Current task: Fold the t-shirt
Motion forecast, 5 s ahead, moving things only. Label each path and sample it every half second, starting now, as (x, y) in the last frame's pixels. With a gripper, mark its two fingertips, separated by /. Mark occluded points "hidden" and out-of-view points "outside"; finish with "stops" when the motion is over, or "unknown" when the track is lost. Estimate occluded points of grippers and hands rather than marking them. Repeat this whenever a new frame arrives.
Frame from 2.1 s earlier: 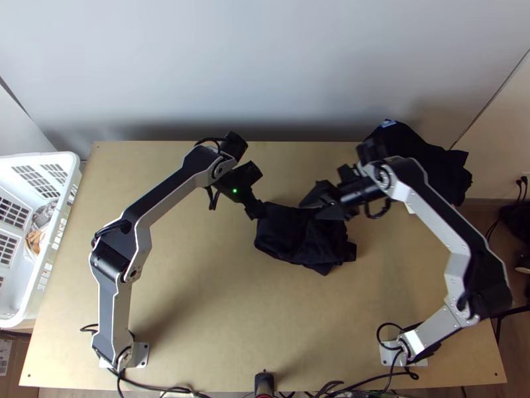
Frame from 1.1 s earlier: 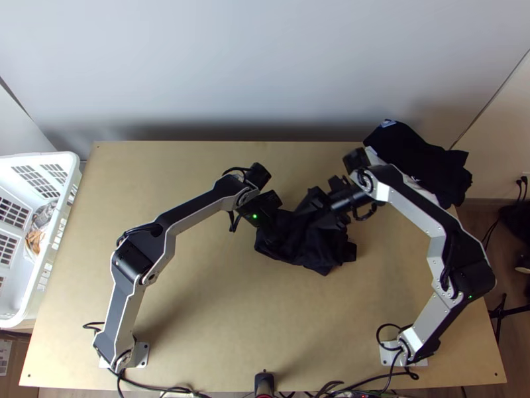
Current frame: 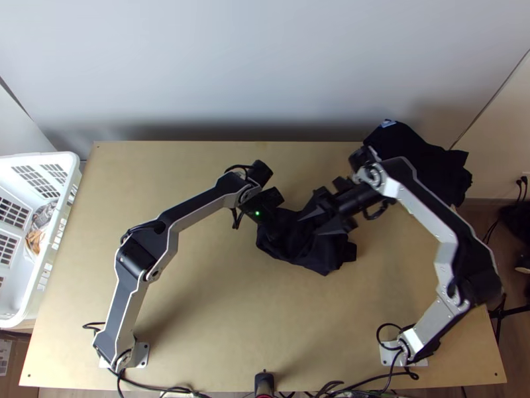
robot's left gripper: (273, 224)/(283, 241) (270, 218)/(281, 235) (268, 216)/(279, 232) (268, 214)/(279, 230) (268, 213)/(279, 229) (265, 208)/(277, 224) (264, 205)/(276, 221) (261, 233)/(270, 249) (252, 256)/(260, 273) (249, 240)/(259, 257) (263, 228)/(274, 243)
robot's right gripper: (293, 220)/(312, 236) (302, 243)/(318, 264) (320, 232)/(335, 252) (295, 195)/(311, 209) (282, 209)/(299, 223) (320, 215)/(334, 237) (335, 194)/(348, 217) (306, 218)/(322, 237) (303, 236)/(321, 254) (304, 220)/(323, 236) (301, 225)/(319, 246)

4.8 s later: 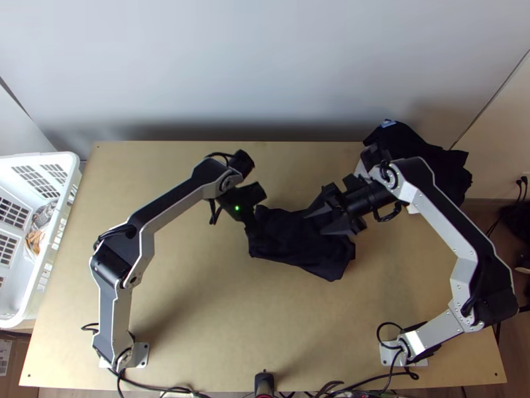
dark navy t-shirt: (302, 240) (303, 240) (303, 240) (301, 237) (295, 231) (295, 231) (295, 231) (295, 231) (296, 231) (301, 230) (306, 229)
robot's left gripper: (256, 229)/(266, 246) (273, 232)/(283, 242) (265, 237)/(275, 248) (260, 228)/(270, 241) (261, 218)/(272, 230) (230, 223)/(243, 227) (227, 227)/(240, 226) (245, 223)/(254, 219) (246, 226)/(258, 226) (241, 230)/(254, 234) (243, 230)/(256, 234)
robot's right gripper: (300, 217)/(319, 234) (302, 234)/(321, 257) (306, 250)/(324, 270) (309, 246)/(328, 257) (301, 225)/(321, 232) (298, 218)/(318, 215) (294, 221)/(314, 217) (291, 229)/(312, 224) (294, 235)/(315, 231) (290, 237)/(310, 235) (302, 232)/(325, 232)

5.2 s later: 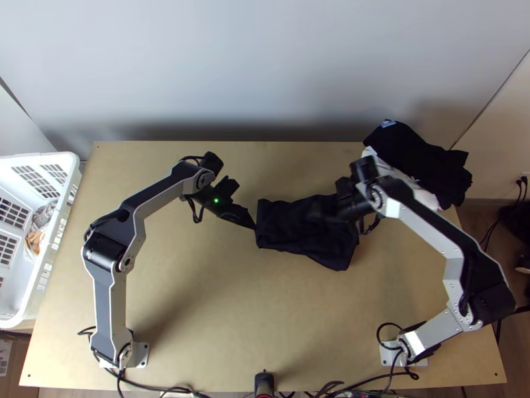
dark navy t-shirt: (308, 229) (308, 229) (308, 229) (308, 229) (307, 228) (303, 225) (301, 220) (309, 193) (302, 170) (335, 122) (374, 93)
robot's left gripper: (242, 227)/(255, 232) (241, 224)/(254, 228) (240, 222)/(253, 226) (241, 221)/(254, 225) (241, 221)/(255, 225) (240, 218)/(254, 222) stops
robot's right gripper: (305, 216)/(328, 218) (344, 196)/(356, 211) (361, 212)/(369, 230) (346, 231)/(355, 247) (326, 229)/(336, 242) (317, 222)/(328, 235) (323, 222)/(325, 223) (315, 192)/(317, 192) (300, 173)/(302, 172) (332, 113)/(335, 112) (373, 81)/(375, 81)

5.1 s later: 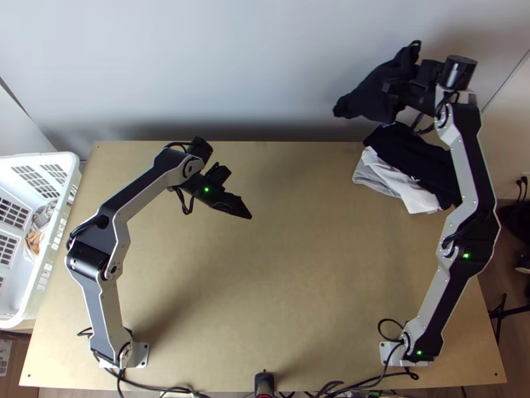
dark navy t-shirt: (382, 89) (399, 98) (409, 114) (415, 134) (416, 145) (416, 153) (416, 162) stops
robot's left gripper: (237, 217)/(251, 221) (237, 217)/(250, 221) (234, 214)/(247, 218) (232, 211)/(245, 214) (231, 210)/(244, 213) (232, 209)/(245, 213) (231, 209)/(244, 213) (231, 209)/(244, 213) (231, 210)/(245, 214) (231, 210)/(244, 214) (227, 210)/(240, 214)
robot's right gripper: (379, 79)/(381, 80) (404, 87)/(407, 88) (416, 104)/(418, 105) (425, 139)/(428, 140) (438, 158)/(440, 160) (439, 174)/(442, 175) (428, 189)/(430, 191) (427, 178)/(452, 190) (439, 148)/(467, 161) (388, 137)/(414, 141) (375, 160)/(397, 165)

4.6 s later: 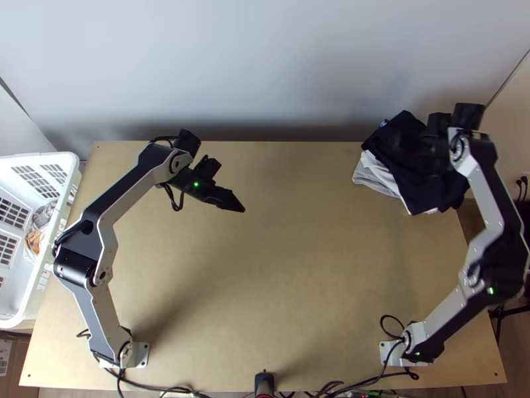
robot's left gripper: (230, 210)/(244, 214) (226, 211)/(240, 214) (227, 212)/(240, 216) (226, 215)/(239, 219) (224, 217)/(237, 221) (222, 218)/(235, 223) (210, 198)/(227, 210) (147, 185)/(176, 200) (107, 218)/(142, 226) (110, 231)/(143, 237) (110, 243)/(142, 245)
robot's right gripper: (385, 139)/(410, 143) (374, 164)/(395, 169) (389, 136)/(413, 142) (409, 133)/(433, 142) (405, 159)/(428, 169) (414, 161)/(439, 171) (434, 110)/(467, 118) (405, 156)/(439, 159) (387, 215)/(420, 211) (390, 231)/(426, 228) (386, 243)/(420, 240)

